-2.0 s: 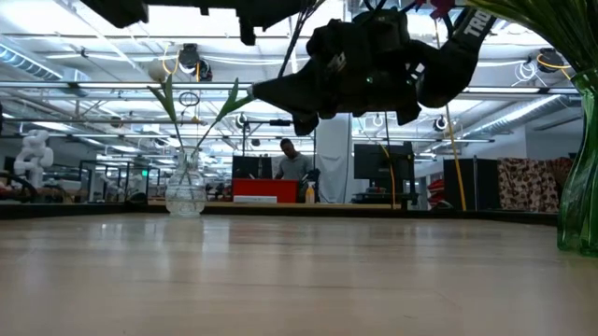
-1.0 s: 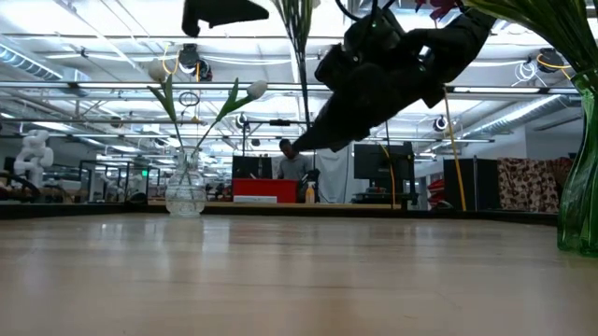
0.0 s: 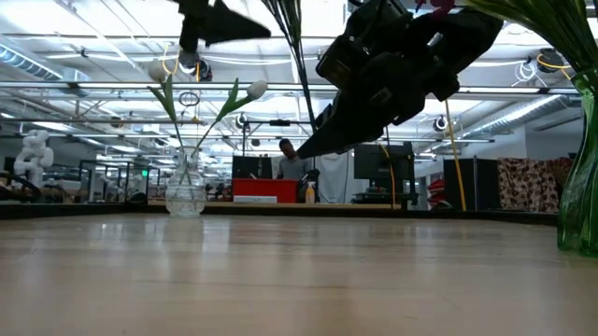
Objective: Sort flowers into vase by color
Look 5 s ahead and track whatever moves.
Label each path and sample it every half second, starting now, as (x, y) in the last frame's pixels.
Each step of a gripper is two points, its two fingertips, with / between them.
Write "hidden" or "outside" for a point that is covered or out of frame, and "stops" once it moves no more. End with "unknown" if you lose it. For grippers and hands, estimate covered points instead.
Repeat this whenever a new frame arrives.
white flower bunch: (292, 34) (293, 34) (293, 34) (293, 34) (293, 32) (290, 24) (259, 25) (228, 26) (205, 34) (196, 50) (198, 60)
robot's left gripper: (272, 35)/outside (276, 16)/outside (288, 2)/outside outside outside outside outside outside (216, 7)/(217, 6) (201, 29)/(203, 29) (204, 44)/(205, 44)

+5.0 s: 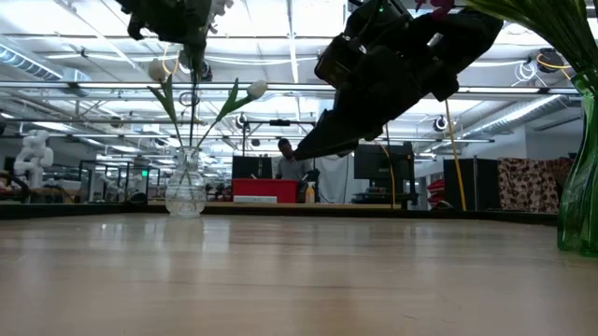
white flower bunch: (198, 60) (207, 73) (207, 75) (206, 74) (204, 72) (202, 70) (206, 79) (207, 95) (199, 106) stops
robot's left gripper: (204, 44)/(205, 44) (215, 59)/(217, 59) (215, 62)/(217, 62) (215, 62)/(216, 62) (214, 59)/(215, 59) (210, 56)/(212, 55) (214, 69)/(216, 69) (218, 85)/(219, 85) (203, 97)/(211, 99) (198, 101)/(209, 103) (194, 105)/(205, 107)

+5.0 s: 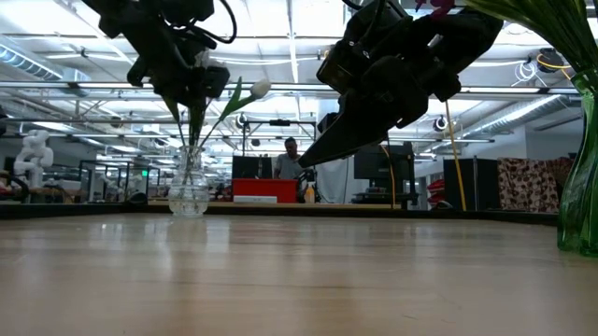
robot's left gripper: (194, 105)/(205, 107) (200, 105)/(203, 106) (199, 106)/(201, 107) (199, 110)/(202, 111) (203, 109)/(206, 110) (197, 108)/(212, 110) (196, 98)/(213, 100) (189, 83)/(204, 82) (189, 73)/(201, 67) (188, 81)/(190, 79) (199, 52)/(199, 52)
robot's right gripper: (305, 159)/(299, 164) (305, 159)/(299, 164) (305, 159)/(299, 164) (305, 159)/(299, 164) (305, 159)/(299, 164) (305, 159)/(299, 164) (306, 159)/(299, 165) (307, 160)/(300, 165) (294, 145)/(289, 150) (277, 120)/(275, 124) (273, 106)/(273, 106)

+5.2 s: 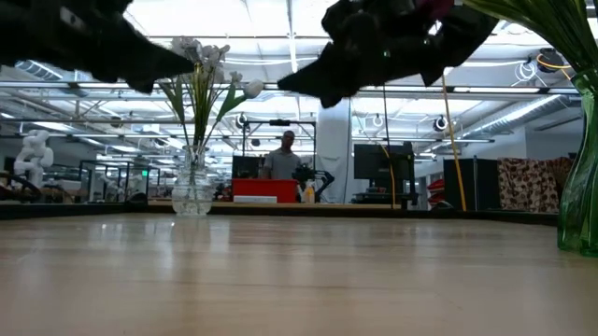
robot's left gripper: (193, 62)/(193, 62) (200, 75)/(200, 75) (207, 80)/(207, 80) (191, 118)/(191, 118) (185, 110)/(185, 110) (179, 101)/(179, 101) (180, 101)/(180, 101) (169, 104)/(169, 104) (158, 100)/(158, 100) (150, 98)/(150, 98) (149, 87)/(149, 87)
robot's right gripper: (276, 88)/(276, 88) (330, 57)/(330, 57) (369, 77)/(369, 77) (400, 107)/(400, 107) (427, 119)/(427, 119) (443, 122)/(443, 122) (445, 115)/(445, 115) (455, 110)/(455, 110) (461, 101)/(461, 101) (466, 96)/(466, 96) (469, 96)/(469, 96)

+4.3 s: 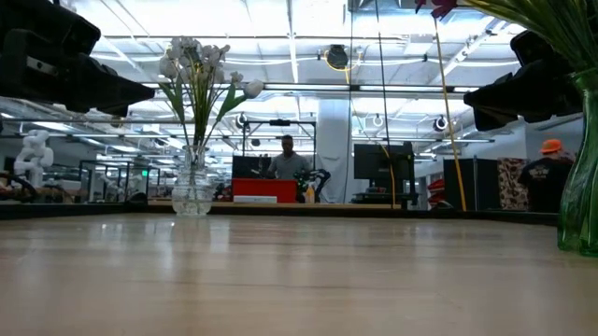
robot's right gripper: (465, 98)/(465, 98) (467, 99)/(467, 99) (473, 79)/(473, 79) (481, 76)/(481, 76) (482, 77)/(482, 77) stops

